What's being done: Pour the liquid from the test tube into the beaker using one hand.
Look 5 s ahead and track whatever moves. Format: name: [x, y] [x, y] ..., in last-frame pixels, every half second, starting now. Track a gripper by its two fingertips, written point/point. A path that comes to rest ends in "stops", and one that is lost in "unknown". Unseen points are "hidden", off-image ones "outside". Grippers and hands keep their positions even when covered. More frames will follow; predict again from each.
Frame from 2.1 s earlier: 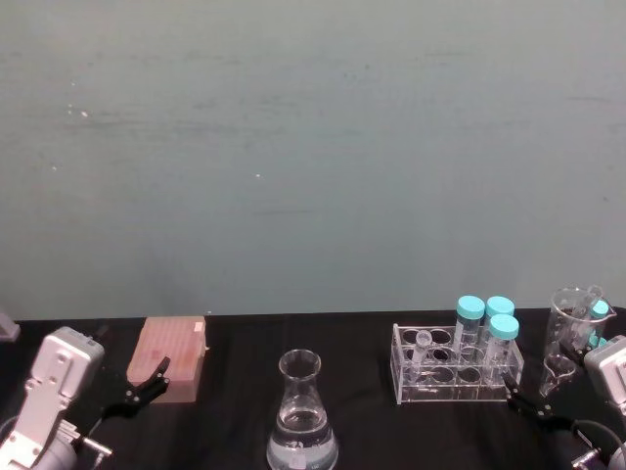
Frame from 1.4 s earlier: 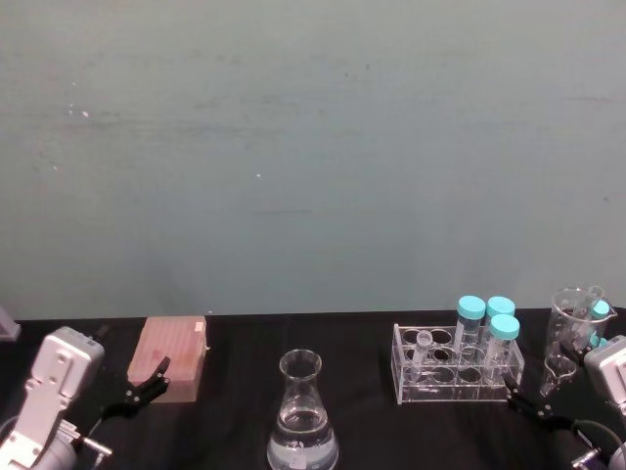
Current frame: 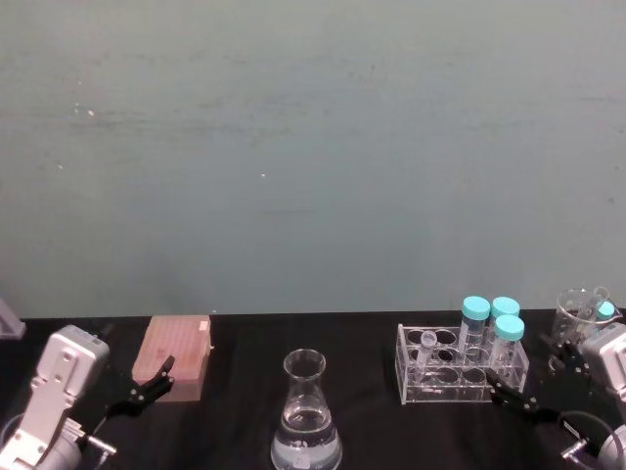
right gripper: [488, 371]/[543, 338] [471, 360]/[520, 324] [455, 355]/[502, 321] [438, 348]/[483, 314] [428, 350]/[468, 314] [416, 353]/[455, 316] [412, 352]/[450, 316] [408, 352]/[445, 316] [407, 352]/[444, 316] [407, 351]/[443, 317] [409, 349]/[439, 320]

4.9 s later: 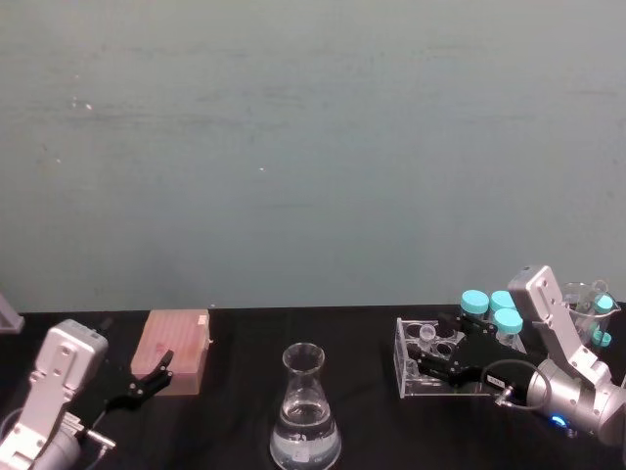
small clear test tube: [422, 353] [420, 352] [421, 351] [420, 350] [421, 340] [423, 317] [420, 298] [404, 289] [392, 279] [381, 279] [367, 274]
right gripper: [408, 351]/[441, 318] [414, 342]/[431, 327] [417, 340]/[434, 329] [417, 339]/[433, 328] [417, 329]/[434, 318] [421, 306]/[438, 296] [417, 289]/[433, 278] [397, 283]/[413, 270] [384, 279]/[398, 265] [370, 281]/[382, 265] [354, 280]/[365, 263]

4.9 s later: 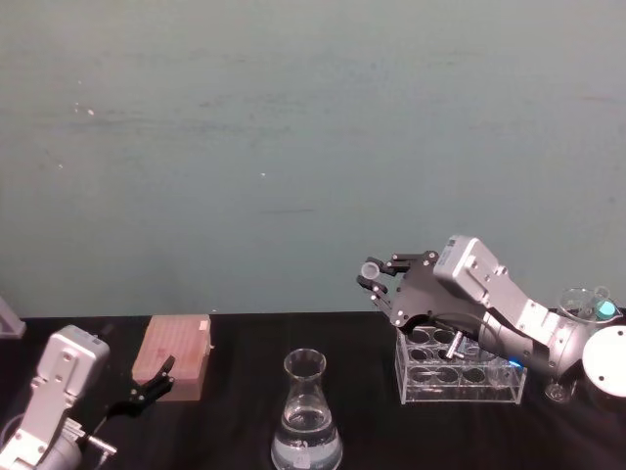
small clear test tube: [371, 273] [352, 275] [333, 286] [330, 295] [325, 299] [322, 300] [322, 299] [321, 298] [318, 296] [314, 293] [312, 292]
right gripper: [358, 279]/[369, 262] [338, 283]/[349, 264] [320, 297]/[329, 277] [317, 306]/[325, 286] [313, 311]/[319, 291] [312, 313]/[316, 293] [313, 311]/[314, 292] [313, 310]/[312, 292] [311, 309]/[308, 292] [307, 308]/[302, 293] [306, 308]/[299, 295]

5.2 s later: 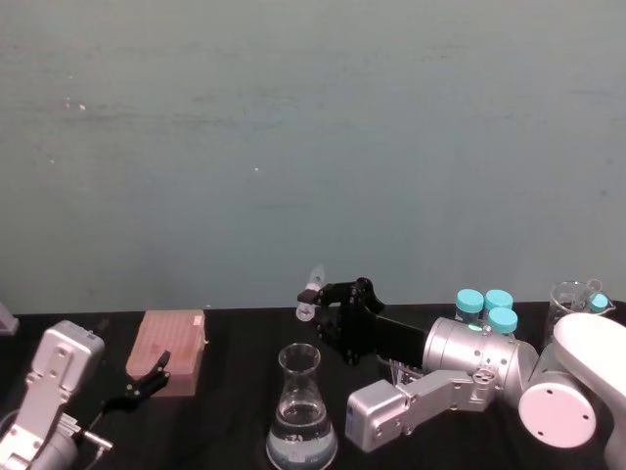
small clear test tube: [311, 293] [314, 291] [316, 290] [316, 291] [315, 289] [313, 285] [314, 282] [316, 281] [322, 276] [330, 269] [362, 253]
right gripper: [306, 308]/[298, 296] [308, 308]/[301, 296] [310, 309]/[302, 297] [310, 310]/[302, 300] [309, 308]/[301, 299] [309, 306]/[300, 296] [310, 305]/[300, 296] [312, 305]/[302, 296] [317, 297]/[309, 286] [323, 288]/[318, 272] [351, 263]/[357, 244]

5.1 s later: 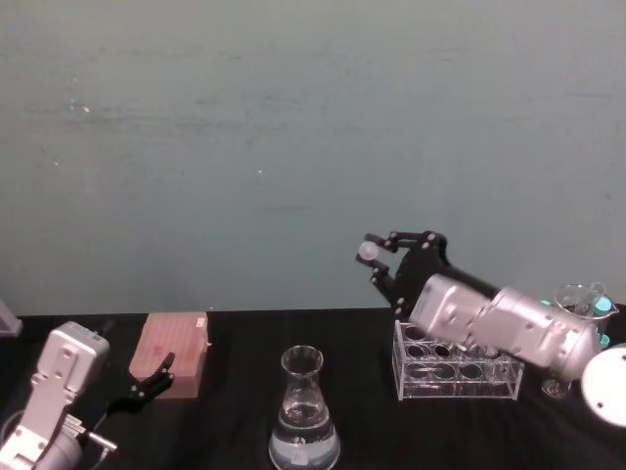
small clear test tube: [370, 250] [415, 236] [430, 254] [436, 279] [440, 302] [436, 316] [428, 322] [422, 327] [417, 331] [417, 332] [416, 338]
right gripper: [358, 258]/[367, 238] [403, 240]/[416, 222] [423, 243]/[438, 229] [429, 266]/[446, 254] [432, 289]/[450, 277] [426, 301]/[445, 291] [419, 308]/[437, 298] [412, 313]/[431, 303] [408, 317]/[426, 307] [407, 318]/[424, 308] [404, 322]/[423, 305]

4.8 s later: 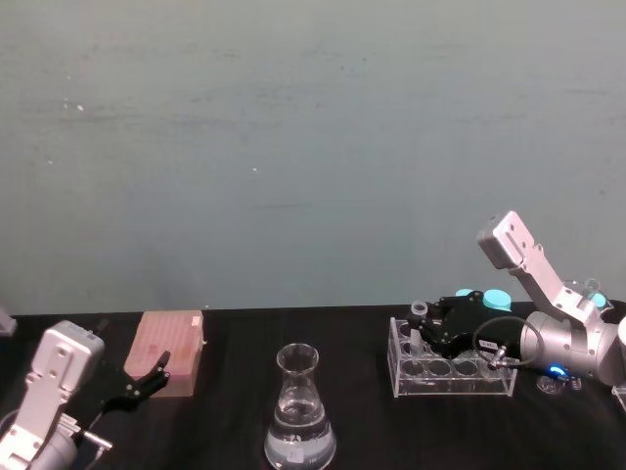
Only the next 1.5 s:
small clear test tube: [417, 332] [416, 345] [420, 349] [422, 349]
right gripper: [407, 318]/[424, 308] [400, 327]/[422, 299] [396, 333]/[429, 293] [396, 334]/[429, 292]

